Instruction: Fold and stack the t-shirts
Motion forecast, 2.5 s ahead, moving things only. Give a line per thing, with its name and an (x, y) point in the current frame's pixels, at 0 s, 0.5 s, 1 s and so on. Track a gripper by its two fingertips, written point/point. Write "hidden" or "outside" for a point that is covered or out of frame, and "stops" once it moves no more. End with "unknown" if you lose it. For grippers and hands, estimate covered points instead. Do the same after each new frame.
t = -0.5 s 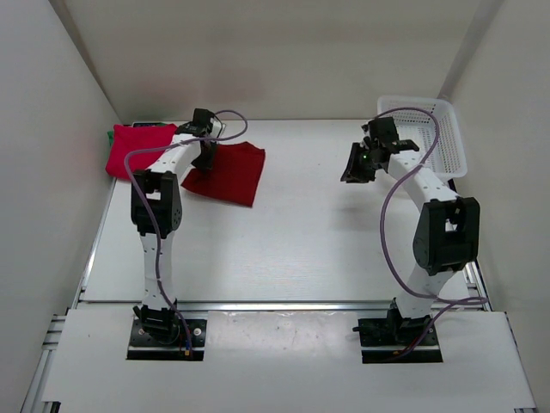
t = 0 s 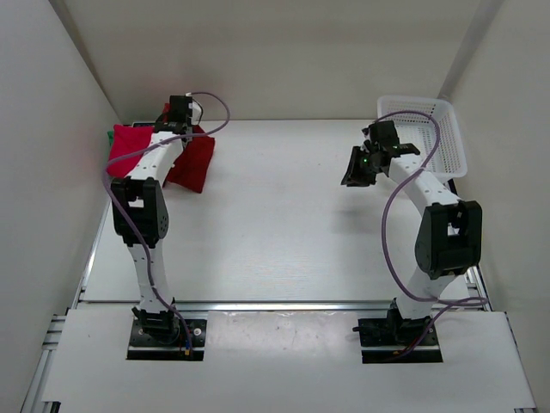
dark red folded t-shirt: (185, 153) (145, 153) (140, 156) stops
robot's left gripper: (162, 142)/(162, 142) (119, 139)/(120, 139) (95, 146)/(119, 151) (103, 153)/(131, 158) (214, 210)/(232, 228) (226, 245)/(241, 263)
robot's right gripper: (343, 183)/(347, 184) (343, 184)/(347, 186) (335, 181)/(340, 182) (334, 182)/(340, 183) (359, 199)/(382, 206) (355, 227)/(379, 236)

